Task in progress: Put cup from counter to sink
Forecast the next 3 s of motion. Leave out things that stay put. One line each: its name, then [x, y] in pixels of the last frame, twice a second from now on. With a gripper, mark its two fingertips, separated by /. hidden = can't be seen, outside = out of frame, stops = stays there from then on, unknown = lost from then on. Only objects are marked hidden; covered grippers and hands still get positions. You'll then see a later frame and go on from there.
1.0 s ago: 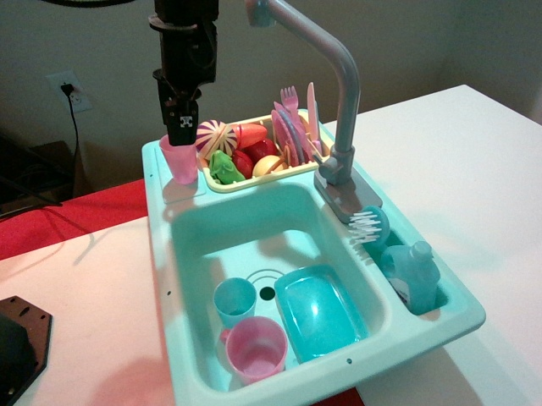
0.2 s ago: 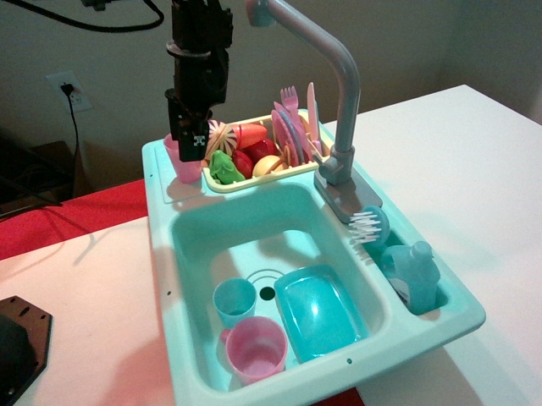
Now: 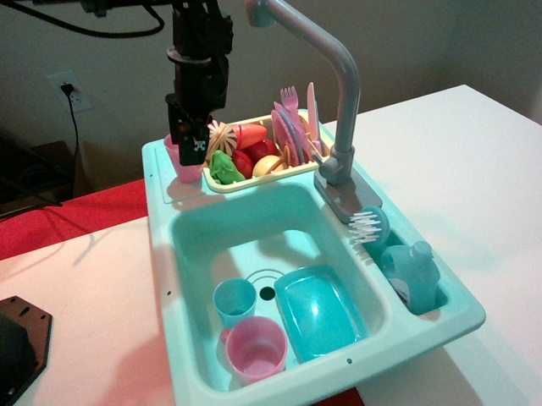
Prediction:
pink plastic tumbler: [185, 158] [187, 159] [188, 162] [222, 146] [255, 177] [253, 210] [247, 217]
black robot gripper: [192, 164]/[187, 140] [191, 173]/[188, 151] [190, 172]/[188, 155] [224, 158]/[223, 141] [257, 191]/[256, 173] [254, 226]/[253, 206] [248, 233]/[248, 215]

